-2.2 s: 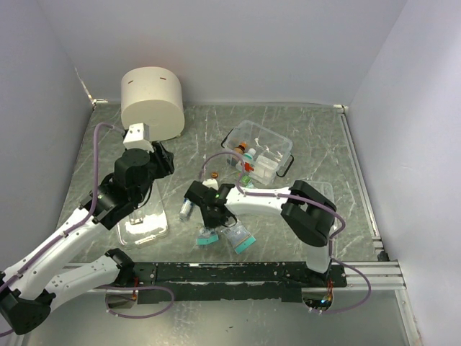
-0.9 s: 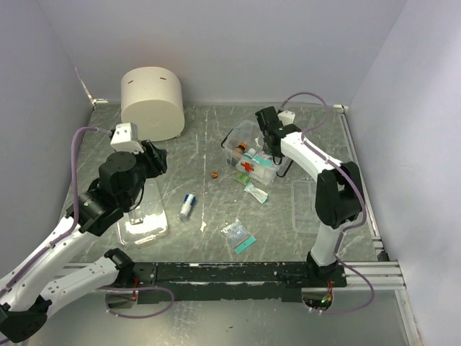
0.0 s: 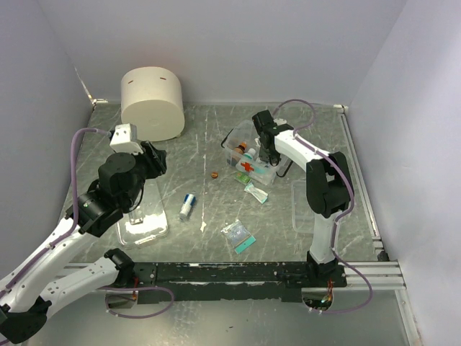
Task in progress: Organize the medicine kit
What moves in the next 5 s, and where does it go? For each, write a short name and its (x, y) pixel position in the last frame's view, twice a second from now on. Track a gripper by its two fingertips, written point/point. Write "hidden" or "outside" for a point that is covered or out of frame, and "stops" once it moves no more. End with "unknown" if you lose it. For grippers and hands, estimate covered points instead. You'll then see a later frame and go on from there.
zip bag with teal strip: (238, 236) (238, 236) (238, 236) (238, 236) (238, 236) (238, 236) (238, 237) (238, 237) (235, 228) (225, 193) (257, 144)
robot's left gripper: (150, 152)/(164, 150) (149, 152)/(163, 150) (149, 152)/(163, 150) (160, 156)/(182, 156) (179, 173)/(198, 173) (178, 181)/(196, 179) (171, 179)/(190, 175) (170, 178)/(189, 174) (165, 168)/(185, 165) (146, 146)/(168, 141) (139, 145)/(162, 139)
robot's right gripper: (268, 161)/(271, 162) (267, 164)/(273, 165) (267, 155)/(275, 157) (254, 157)/(264, 157) (240, 216)/(255, 212) (240, 226)/(250, 222) (238, 224)/(248, 219) (235, 229)/(245, 224) (236, 223)/(239, 222) (224, 185)/(227, 185) (270, 135)/(272, 136)

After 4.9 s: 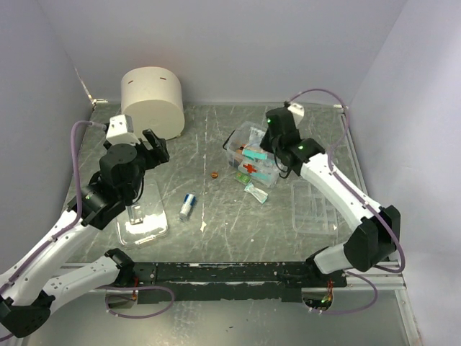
zip bag with teal strip: (256, 144) (269, 146) (267, 156) (266, 162) (264, 167) (264, 167) (264, 167) hidden hidden hidden hidden
white and blue bandage roll: (187, 206) (187, 206) (187, 206) (187, 206) (187, 206) (187, 206) (187, 206) (187, 206) (187, 206) (193, 197) (201, 184)
robot's left gripper: (139, 145)/(163, 139) (137, 145)/(161, 139) (137, 146)/(161, 140) (138, 147)/(161, 140) (137, 147)/(160, 140) (136, 147)/(160, 140) (150, 146)/(173, 143) (163, 156)/(187, 153) (175, 192)/(196, 190) (186, 202)/(193, 202) (196, 183)/(202, 182)
robot's right gripper: (264, 139)/(267, 140) (276, 140)/(278, 141) (273, 150)/(275, 151) (269, 159)/(271, 160) (269, 164)/(272, 164) (266, 162)/(275, 164) (251, 145)/(265, 146) (229, 158)/(243, 157) (222, 175)/(235, 176) (225, 182)/(236, 184) (207, 188)/(219, 187)

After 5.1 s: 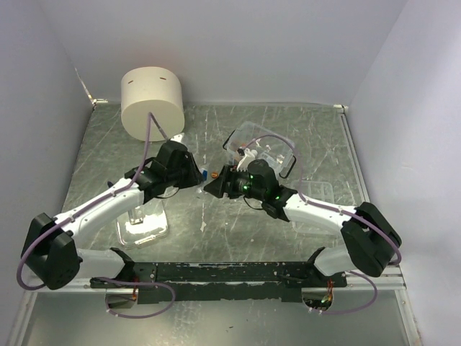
white and blue bandage roll: (202, 182) (212, 175) (223, 169) (236, 163) (245, 142) (255, 121) (254, 109) (251, 123) hidden hidden (259, 143)
robot's left gripper: (198, 180)/(203, 178) (208, 174)/(212, 172) (199, 172)/(213, 168) (179, 160)/(195, 162) (179, 154)/(196, 160) (178, 151)/(194, 155) (172, 149)/(190, 152) stops
robot's right gripper: (205, 188)/(216, 187) (205, 182)/(211, 181) (209, 179)/(212, 179) (233, 173)/(238, 172) (271, 142)/(277, 143) (269, 129)/(275, 128) (259, 119)/(263, 115) (259, 139)/(262, 135) (260, 144)/(262, 140) (259, 146)/(263, 140) (259, 142)/(262, 137)

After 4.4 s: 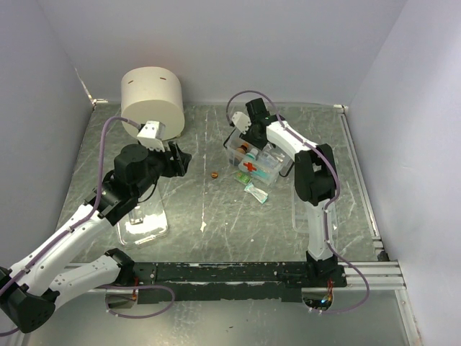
clear divided tray: (314, 207) (314, 207) (314, 207) (314, 207) (314, 207) (311, 207) (306, 206) (299, 206) stops
robot's right gripper: (259, 146)/(262, 140) (258, 143)/(263, 137) (257, 121)/(265, 117) (274, 141)/(286, 142) (292, 190)/(304, 196) (288, 198)/(297, 202) (280, 198)/(288, 202) (272, 193)/(280, 197) (247, 186)/(258, 184) (252, 192)/(259, 189) (254, 192)/(255, 191)

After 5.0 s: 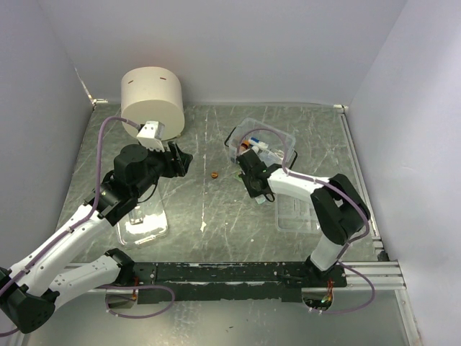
teal and white sachet: (256, 194) hidden hidden (294, 198) (290, 199) (288, 203) (289, 214) (290, 223) stops
robot's right gripper: (254, 192)/(255, 191) (252, 182)/(252, 182) (278, 185)/(279, 185) (296, 193)/(297, 193) (288, 194)/(289, 195) (288, 195)/(289, 195) (299, 210)/(300, 210) (294, 222)/(294, 223) (296, 213)/(298, 222) (277, 189)/(285, 195) (251, 190)/(259, 188)

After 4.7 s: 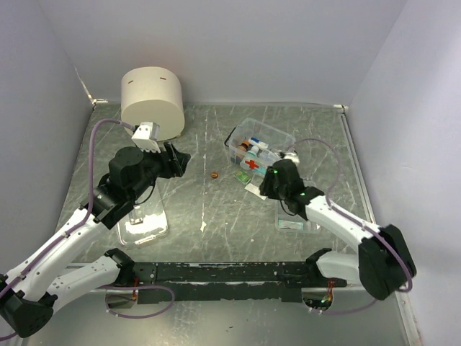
flat white sachet: (256, 191) (255, 191) (254, 192) (255, 192) (273, 199) (290, 224) (290, 223) stops
robot's right gripper: (261, 187)/(270, 188) (253, 189)/(264, 187) (253, 190)/(258, 188) (255, 192)/(255, 192) (277, 199)/(278, 200) (298, 226)/(299, 226) (294, 222)/(295, 223) (291, 215)/(291, 222) (293, 203)/(296, 211) (262, 181)/(270, 182) (213, 170)/(224, 168)

